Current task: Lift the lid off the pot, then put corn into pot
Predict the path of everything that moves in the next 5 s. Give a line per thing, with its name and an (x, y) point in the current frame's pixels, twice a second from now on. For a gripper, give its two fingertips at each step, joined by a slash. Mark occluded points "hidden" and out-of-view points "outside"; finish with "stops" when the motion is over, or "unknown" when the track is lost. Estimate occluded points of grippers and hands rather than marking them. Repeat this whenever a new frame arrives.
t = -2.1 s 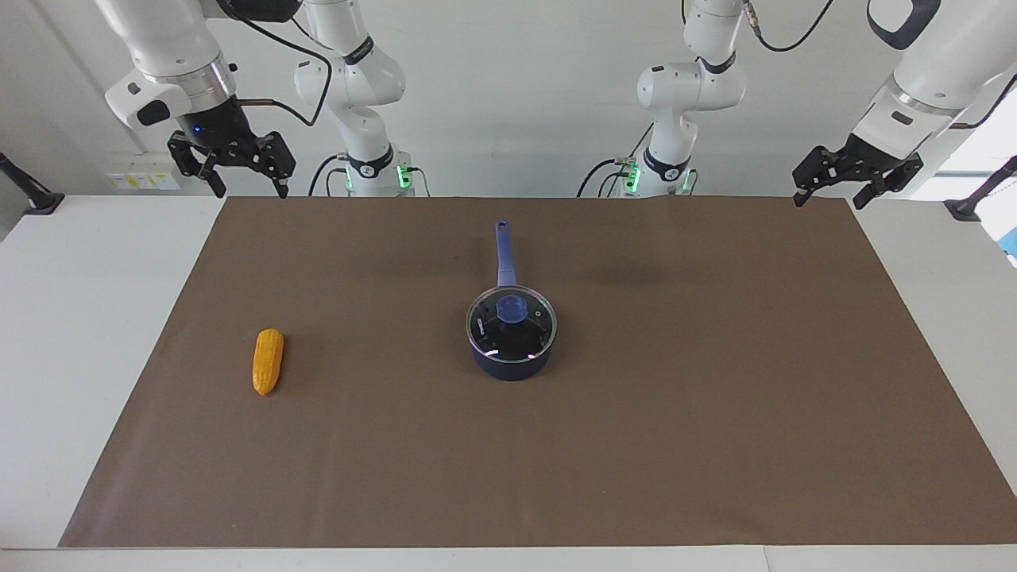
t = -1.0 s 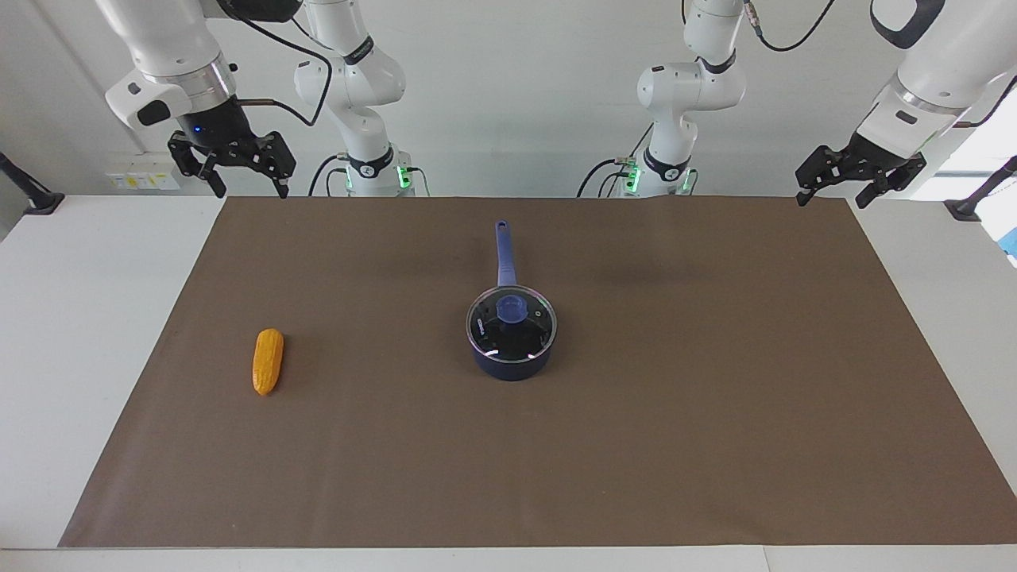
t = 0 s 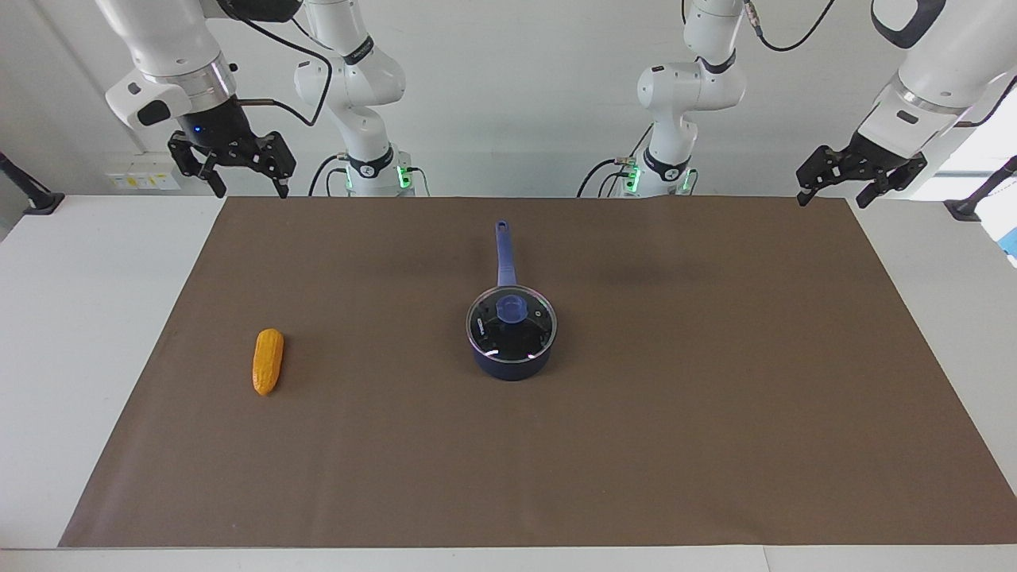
robot's left gripper: (805, 201)/(860, 202) (808, 201)/(864, 201) (807, 202)/(863, 203) (787, 202)/(844, 205) (752, 204)/(809, 206) (707, 206)/(763, 208) (673, 209)/(729, 211) (631, 206)/(686, 208) (594, 216)/(648, 216) (564, 238)/(616, 239) (525, 273)/(573, 270)

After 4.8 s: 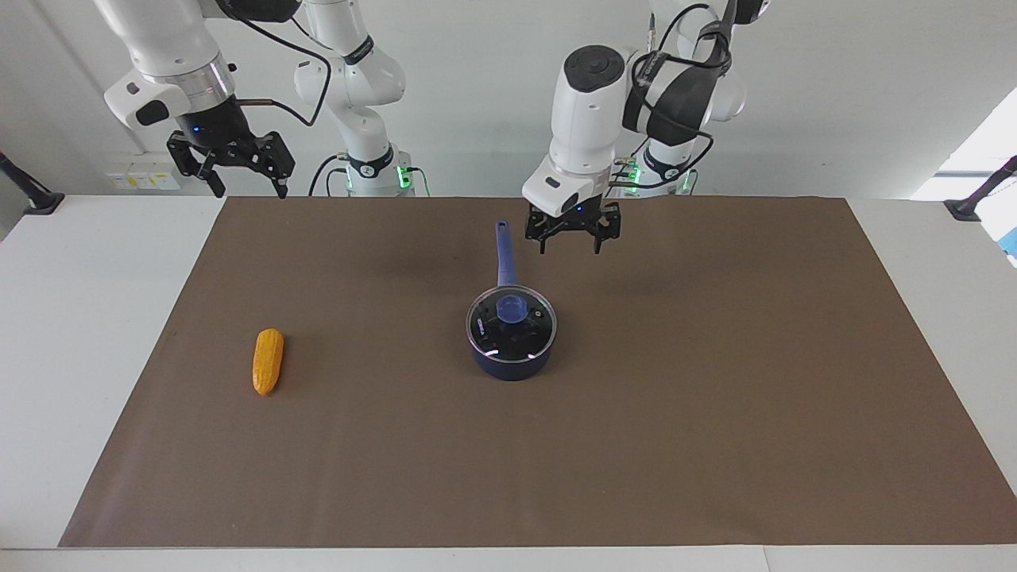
yellow corn cob: (267, 361) (267, 361) (267, 361) (267, 361) (267, 361) (267, 361) (274, 362) (274, 362) (268, 367) (282, 361) (361, 336)
glass lid with blue knob: (512, 323) (512, 323) (512, 323) (512, 323) (512, 323) (512, 323) (512, 323) (512, 322) (516, 320) (533, 308) (601, 307)
robot's left gripper: (536, 260)/(585, 258) (506, 283)/(553, 280) (493, 296)/(539, 292) (489, 312)/(534, 306) (491, 314)/(534, 308) (494, 315)/(531, 310) (496, 316)/(527, 312) (497, 316)/(526, 312) (502, 304)/(532, 300) (529, 293)/(561, 288) (603, 295)/(636, 290)
robot's right gripper: (223, 194)/(281, 194) (231, 242)/(288, 243) (237, 327)/(291, 325) (236, 372)/(286, 370) (246, 371)/(292, 369) (249, 370)/(294, 366) (266, 373)/(285, 370) (258, 377)/(278, 375) (258, 379)/(278, 376) (281, 368)/(302, 365) (355, 339)/(377, 338)

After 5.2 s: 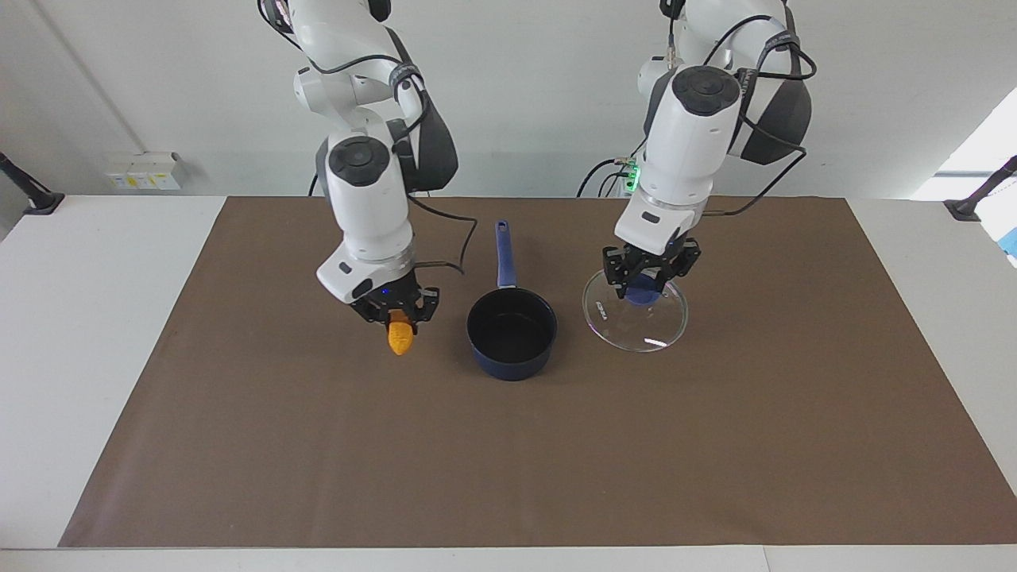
yellow corn cob: (400, 324) (480, 315) (516, 325) (516, 331) (515, 336) stops
glass lid with blue knob: (636, 308) (706, 313) (741, 313) (758, 316) (771, 324) (775, 328) stops
robot's left gripper: (629, 296)/(663, 292) (695, 303)/(728, 300) (743, 299)/(775, 300) (765, 302)/(796, 304) (768, 311)/(797, 313) (767, 319)/(796, 321) (765, 319)/(809, 320) (784, 308)/(831, 310) (760, 296)/(810, 296) (767, 264)/(819, 266) (787, 226)/(841, 228)
robot's right gripper: (400, 329)/(421, 329) (470, 321)/(490, 321) (506, 336)/(525, 337) (504, 341)/(523, 342) (504, 342)/(523, 343) (505, 342)/(523, 343) (502, 341)/(520, 342) (493, 337)/(534, 339) (493, 329)/(540, 331) (420, 301)/(472, 305) (316, 226)/(372, 229)

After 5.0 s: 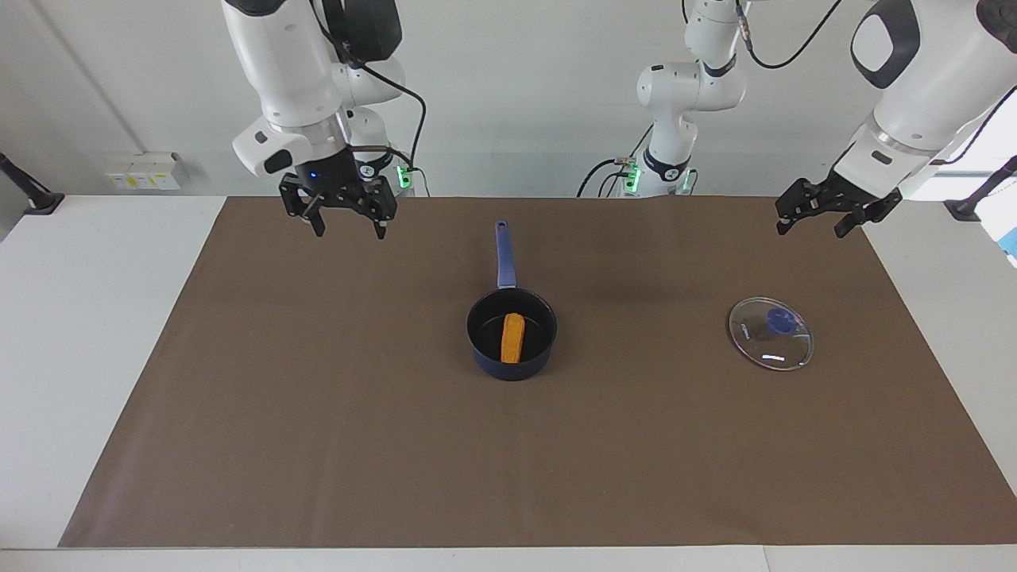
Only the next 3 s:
robot's left gripper: (784, 229)/(839, 231) (790, 215)/(845, 216) (789, 212)/(843, 214) (787, 203)/(843, 205) stops
robot's right gripper: (323, 232)/(379, 235) (281, 199)/(336, 202) (261, 199)/(316, 204) (227, 190)/(284, 193) stops

